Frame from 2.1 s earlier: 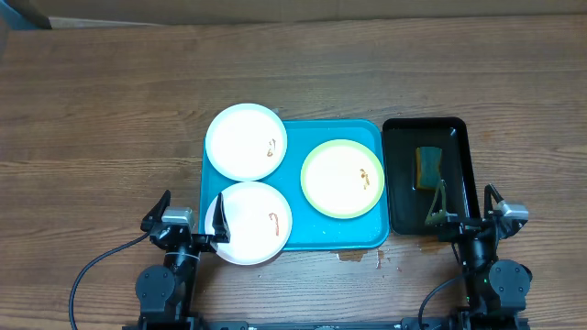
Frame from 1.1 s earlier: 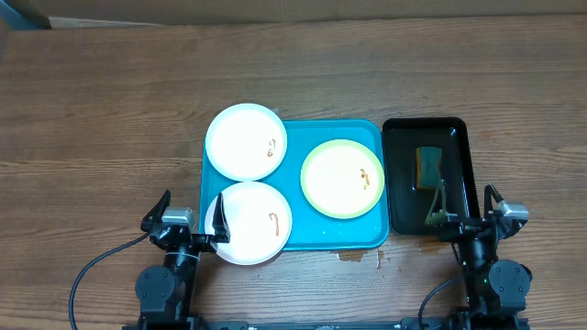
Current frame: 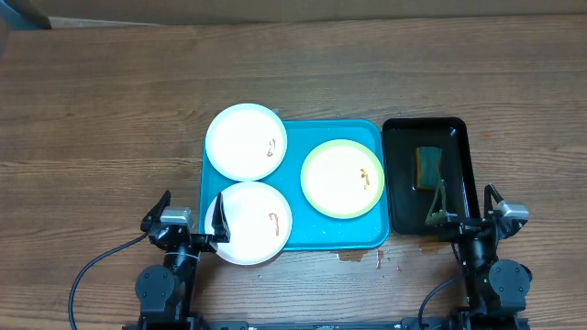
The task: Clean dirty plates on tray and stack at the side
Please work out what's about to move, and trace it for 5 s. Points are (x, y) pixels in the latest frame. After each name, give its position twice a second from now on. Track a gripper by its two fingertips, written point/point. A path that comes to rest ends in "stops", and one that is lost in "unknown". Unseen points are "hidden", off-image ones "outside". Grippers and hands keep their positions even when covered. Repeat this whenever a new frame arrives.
robot's left gripper: (171, 193)/(219, 195) (161, 190)/(214, 193) (207, 159)/(250, 153) (276, 175)/(288, 174) (295, 178)/(312, 179) (296, 177)/(309, 178) (292, 176)/(313, 176) (300, 176)/(305, 176) stops
robot's right gripper: (442, 182)/(486, 186) (442, 182)/(486, 186) (442, 182)/(486, 186) (442, 182)/(486, 186) (442, 182)/(486, 186) (442, 182)/(486, 186) (423, 191)/(457, 192) (430, 154)/(473, 170) (417, 172)/(450, 186) (426, 179)/(438, 184) (420, 178)/(445, 188)

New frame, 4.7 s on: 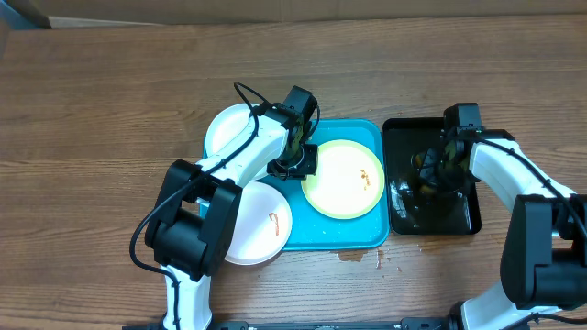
green and yellow sponge: (428, 172) (428, 173) (435, 174) (432, 174) (433, 175) (429, 179) (433, 181) (433, 182) (428, 181) (418, 172) (400, 169)
robot's left gripper: (301, 176)/(303, 176) (301, 176)/(303, 176) (301, 176)/(303, 176) (301, 176)/(304, 176) (299, 176)/(306, 176) (297, 176)/(308, 176) (302, 174)/(302, 174) (297, 177)/(298, 177) (286, 174)/(298, 174) (293, 173)/(293, 173) (293, 173)/(293, 173)
robot's right gripper: (429, 181)/(435, 184) (426, 181)/(441, 187) (417, 165)/(447, 176) (423, 165)/(441, 172) (428, 157)/(435, 159) (418, 166)/(441, 174) (436, 172)/(437, 172) (434, 176)/(434, 176) (429, 170)/(429, 170) (419, 164)/(419, 164) (379, 154)/(379, 154)

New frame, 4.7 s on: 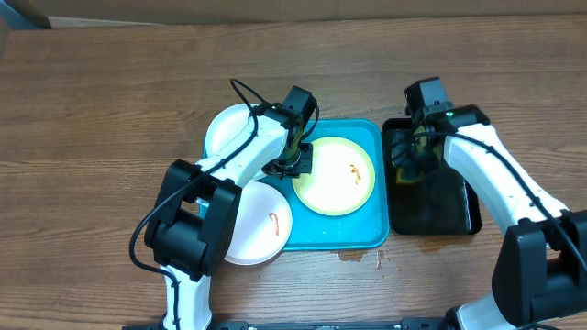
green and yellow sponge: (412, 167) (392, 170) (371, 174) (362, 175) (354, 177) (340, 168) (407, 159) (435, 165) (430, 172) stops
robot's right gripper: (407, 158)/(407, 158) (367, 154)/(367, 154) (367, 163)/(367, 163) (363, 168)/(363, 168) (348, 172)/(348, 172) (327, 169)/(328, 169) (403, 152)/(405, 152) (428, 164)/(433, 165) (410, 168)/(450, 176) (427, 120)/(471, 131) (446, 120)/(489, 135)

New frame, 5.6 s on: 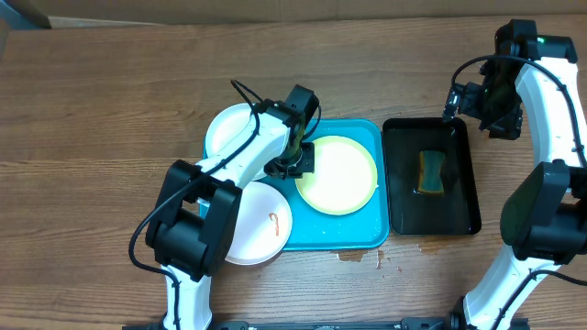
yellow plate: (336, 175) (335, 136) (366, 138) (406, 153) (417, 149) (415, 151) (415, 151) (353, 128) (233, 106) (151, 125) (137, 141)
robot's left gripper: (295, 174)/(295, 174) (292, 130)/(293, 130) (328, 123)/(328, 123) (370, 137)/(371, 137) (387, 142)/(387, 142) (387, 139)/(387, 139) (387, 143)/(387, 143) (322, 117)/(322, 117) (175, 115)/(176, 115) (99, 152)/(99, 152) (101, 161)/(102, 160)

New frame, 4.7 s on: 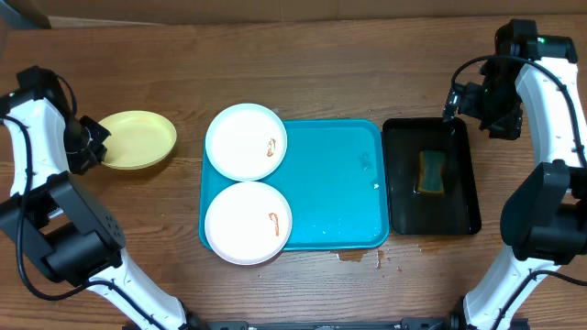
pale pink plate: (249, 223) (249, 223) (249, 223) (249, 223) (249, 223) (249, 223) (249, 223) (249, 223) (249, 223) (255, 221) (266, 219)
robot's left gripper: (101, 161)/(101, 161) (96, 172)/(114, 152) (151, 173)/(168, 151) (214, 168)/(227, 157) (225, 197)/(251, 194) (198, 230)/(222, 223) (211, 239)/(227, 233) (233, 236)/(248, 231) (199, 230)/(221, 222) (206, 240)/(226, 233) (222, 235)/(243, 227)

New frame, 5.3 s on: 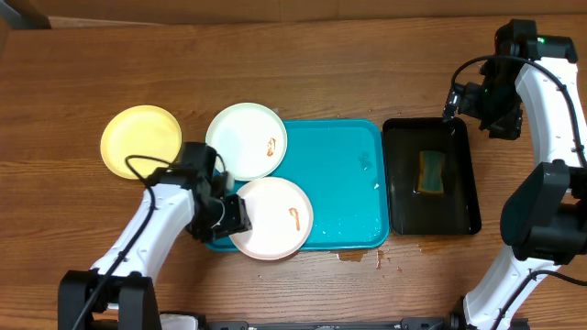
pale pink plate: (270, 218) (299, 203) (299, 203) (299, 203) (299, 203) (300, 202) (303, 201) (304, 201) (307, 199) (311, 189) (316, 183)
robot's left gripper: (228, 233)/(250, 227) (261, 216)/(284, 213) (250, 215)/(274, 212) (255, 211)/(265, 209) (253, 216)/(264, 214) (258, 206)/(266, 205) (261, 192)/(268, 192) (262, 192)/(265, 192) (262, 197)/(268, 196) (272, 189)/(272, 189) (270, 184)/(293, 178)
robot's right gripper: (446, 120)/(489, 136) (446, 120)/(489, 136) (446, 120)/(489, 136) (446, 120)/(489, 136) (446, 120)/(489, 136) (446, 120)/(489, 136) (446, 114)/(489, 129) (439, 114)/(480, 132) (441, 128)/(484, 145) (441, 127)/(484, 144) (430, 139)/(468, 151)

